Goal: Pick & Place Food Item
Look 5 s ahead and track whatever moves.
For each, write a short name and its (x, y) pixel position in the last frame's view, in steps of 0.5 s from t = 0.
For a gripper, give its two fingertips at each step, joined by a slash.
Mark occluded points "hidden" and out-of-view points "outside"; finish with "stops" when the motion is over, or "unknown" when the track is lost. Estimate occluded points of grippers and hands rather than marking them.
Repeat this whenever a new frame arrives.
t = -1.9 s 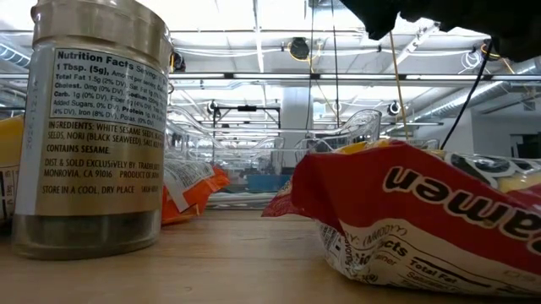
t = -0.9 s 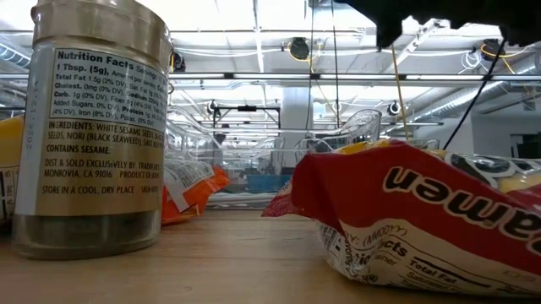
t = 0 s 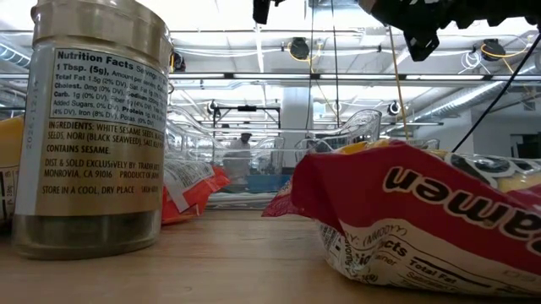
red beef ramen packet: (440, 218) (440, 218) (430, 216) (420, 215) stops
purple-label spice bottle: (372, 0) (370, 1) hidden hidden hidden hidden hidden (433, 145) (403, 24) (385, 89) (376, 83)
left gripper: outside (317, 32)/(325, 8) (309, 29)/(312, 14) (300, 25)/(298, 19) (317, 28)/(314, 24) (325, 25)/(322, 21) (327, 26)/(324, 22) (329, 31)/(326, 27) (338, 2)/(334, 0) (330, 33)/(320, 27) (397, 64)/(355, 66)
right gripper: (369, 7)/(372, 0) (382, 10)/(387, 0) (396, 6)/(403, 0) (410, 1)/(419, 0) (512, 44)/(517, 34) (516, 149)/(539, 150) (497, 187)/(527, 189) (482, 159)/(499, 154) (429, 71)/(440, 52) (418, 126)/(425, 106) (411, 117)/(418, 98)

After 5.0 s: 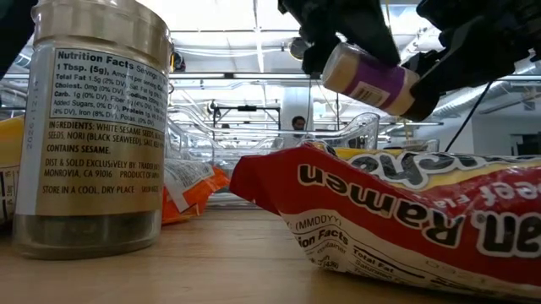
purple-label spice bottle: (376, 83) (413, 55) (451, 27) (414, 12) (402, 36) (400, 32) (399, 28) (403, 24) (393, 17) (389, 85) (388, 153)
left gripper: (397, 64)/(355, 66) (429, 41)/(391, 49) (462, 17)/(427, 32) (424, 2)/(410, 17) (407, 34)/(391, 41) (405, 28)/(388, 37) (404, 22)/(385, 34) (410, 10)/(381, 35) (358, 2)/(336, 7) (325, 4)/(314, 2) (305, 0)/(300, 0)
right gripper: (411, 117)/(418, 98) (451, 67)/(452, 51) (492, 17)/(486, 4) (431, 0)/(426, 0) (434, 13)/(425, 4) (434, 12)/(422, 2) (433, 12)/(420, 0) (437, 9)/(423, 0) (429, 6)/(414, 0) (404, 69)/(394, 64) (385, 133)/(381, 128)

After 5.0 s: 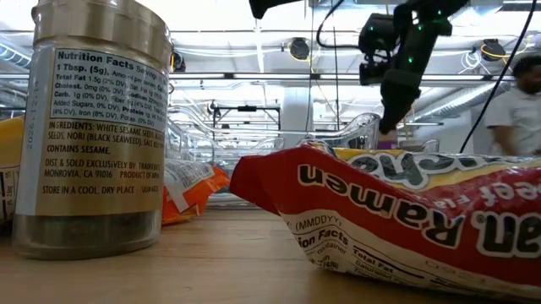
purple-label spice bottle: (388, 153) (389, 166) stops
gold-label sesame seasoning jar: (95, 128) (95, 128) (95, 128) (95, 128) (95, 128) (95, 128) (109, 120) (182, 76) (254, 33) (306, 27) (318, 67)
left gripper: (305, 0)/(300, 0) (306, 1)/(302, 0) outside (183, 4)/(161, 17) (192, 19)/(180, 26) (215, 40)/(193, 7) (196, 18)/(145, 0) (239, 11)/(195, 0) (283, 4)/(245, 0) (314, 13)/(284, 17) (323, 44)/(300, 52)
right gripper: (385, 133)/(381, 128) (390, 148)/(381, 143) (379, 107)/(374, 97) (371, 49)/(373, 31) (367, 42)/(369, 24) (365, 45)/(368, 28) (365, 44)/(368, 28) (363, 35)/(367, 24) (362, 26)/(366, 19) (364, 16)/(369, 11) (365, 30)/(365, 24)

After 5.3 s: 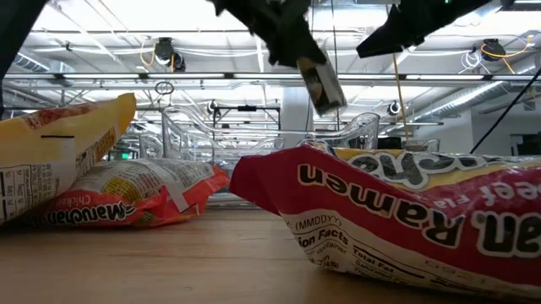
left gripper: (325, 61)/(303, 68) (331, 91)/(312, 99) (336, 121)/(322, 130) (253, 101)/(241, 116) (170, 81)/(159, 102) (123, 108)/(104, 123) (85, 148)/(55, 152) (63, 160)/(38, 160) (67, 154)/(49, 154) (70, 147)/(60, 147) (107, 113)/(101, 113)
right gripper: (360, 57)/(357, 49) (360, 60)/(356, 53) (359, 64)/(355, 57) (365, 57)/(369, 42) (370, 50)/(383, 27) (373, 44)/(381, 28) (376, 39)/(375, 34) (370, 28)/(382, 9) stops

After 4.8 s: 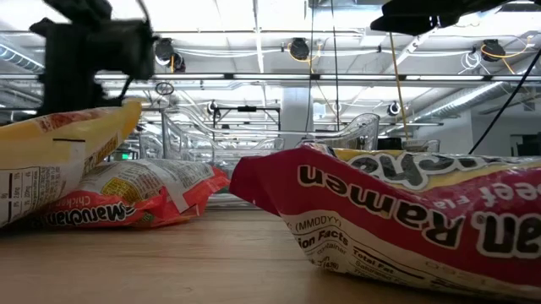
green and pink snack pouch: hidden (162, 84) (192, 85) (189, 129) (176, 149) (169, 153) stops
left gripper: (72, 144)/(66, 144) (159, 68)/(154, 67) (202, 55)/(197, 55) (199, 100)/(195, 101) (178, 128)/(173, 129) (175, 130)/(166, 133) (181, 90)/(172, 92) (98, 101)/(87, 100) (15, 129)/(0, 125) (13, 160)/(0, 159) (12, 175)/(1, 175)

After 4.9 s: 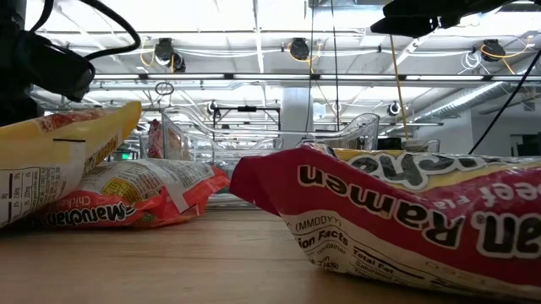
green and pink snack pouch: (167, 152) (167, 152) (167, 152) (167, 152) (167, 152) (167, 152) (166, 152) (159, 152) (141, 155) stops
light blue snack pouch: hidden hidden hidden hidden (196, 57) (216, 111) (226, 156) (185, 164) (177, 165) stops
left gripper: (13, 176)/(0, 176) (11, 171)/(4, 171) (56, 134)/(51, 135) (132, 76)/(128, 79) (209, 19)/(205, 23) (225, 77)/(220, 80) (229, 128)/(224, 130) (180, 145)/(175, 146) (175, 148)/(169, 148) (181, 148)/(170, 147) (184, 112)/(177, 111)

